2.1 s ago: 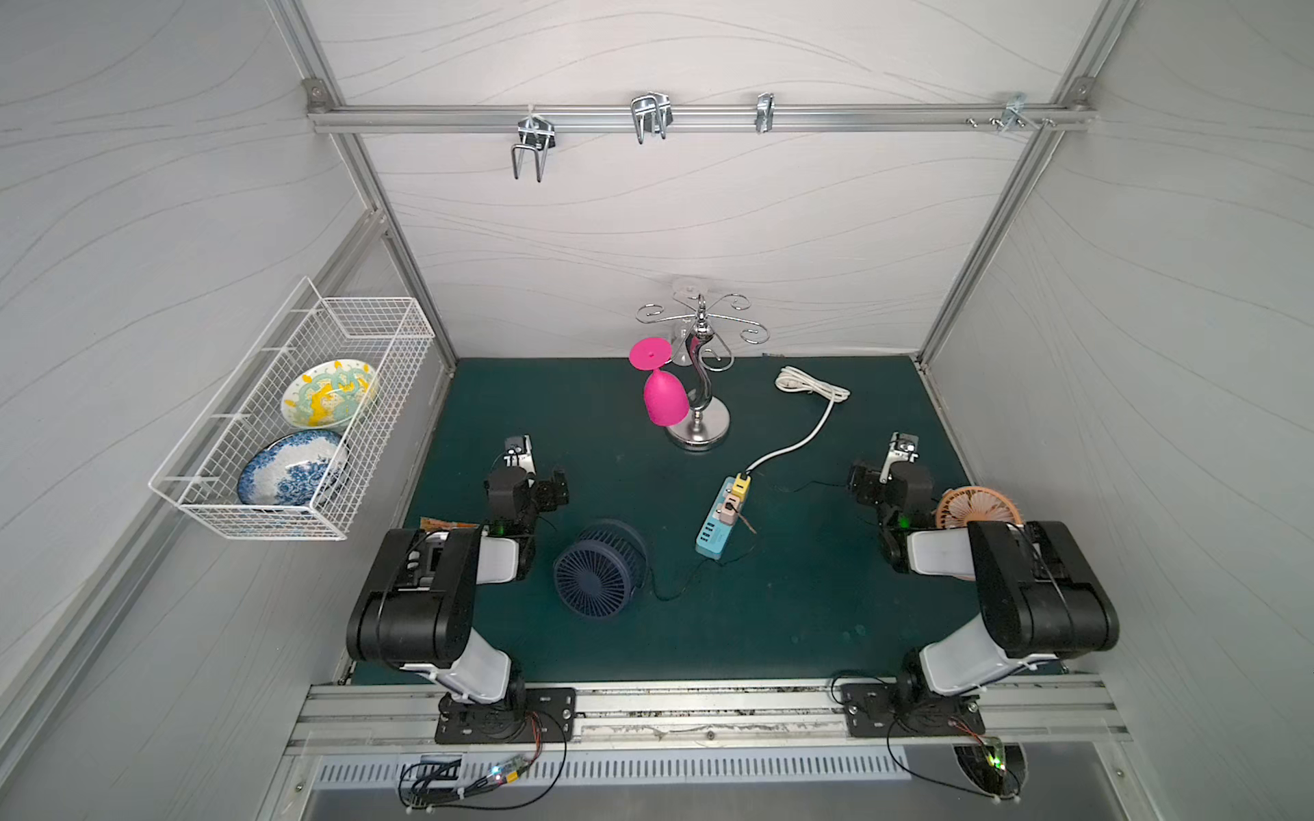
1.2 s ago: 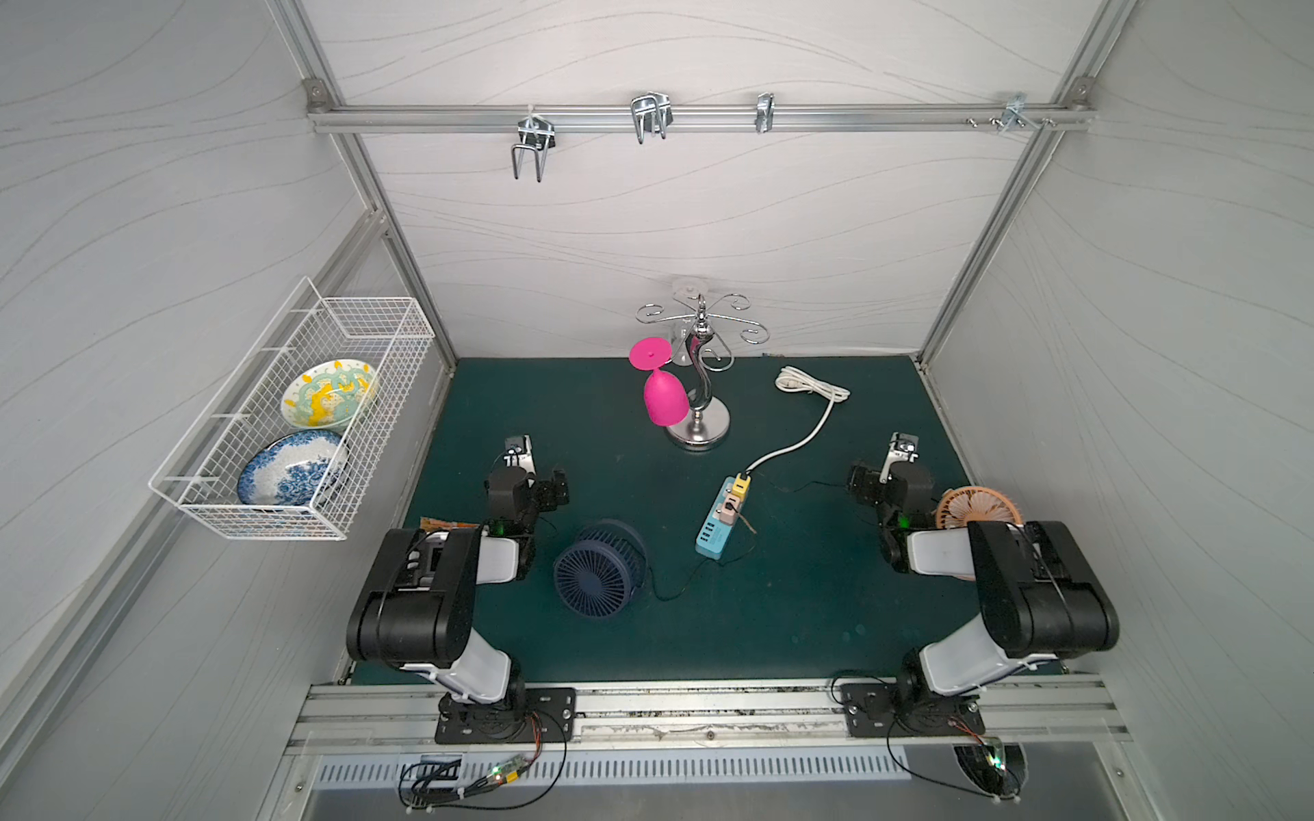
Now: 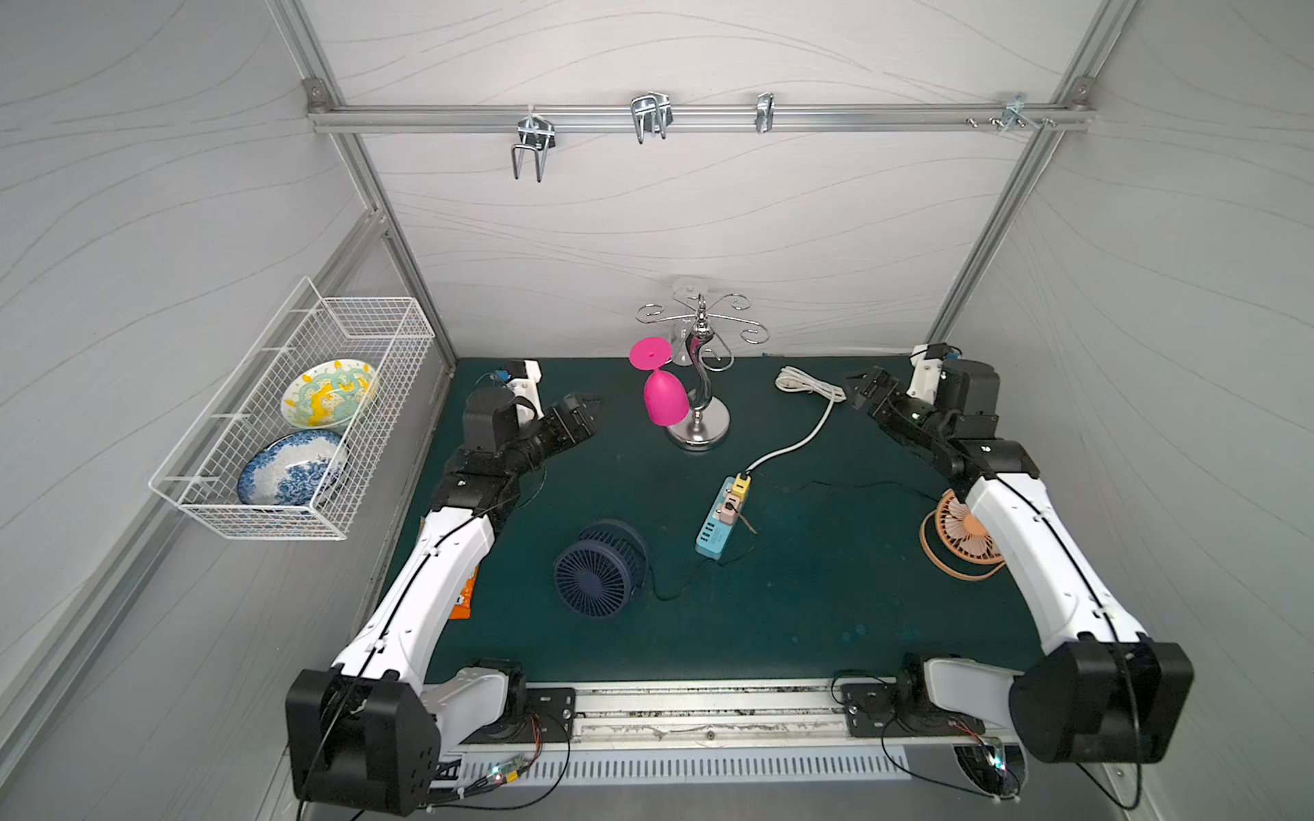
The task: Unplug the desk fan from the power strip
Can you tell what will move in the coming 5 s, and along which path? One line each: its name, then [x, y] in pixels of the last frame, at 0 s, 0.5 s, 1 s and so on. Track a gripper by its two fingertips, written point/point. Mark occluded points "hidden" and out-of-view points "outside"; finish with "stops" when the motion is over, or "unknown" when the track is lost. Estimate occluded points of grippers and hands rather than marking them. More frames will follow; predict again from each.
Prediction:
left gripper: [589, 402]/[599, 421] [676, 484]/[678, 506] [702, 523]/[709, 542] [706, 534]/[723, 548] stops
right gripper: [846, 394]/[860, 374] [811, 434]/[825, 410] [780, 467]/[792, 445] [769, 473]/[779, 451] [755, 477]/[766, 455] [737, 483]/[751, 475] [729, 490]/[744, 491] stops

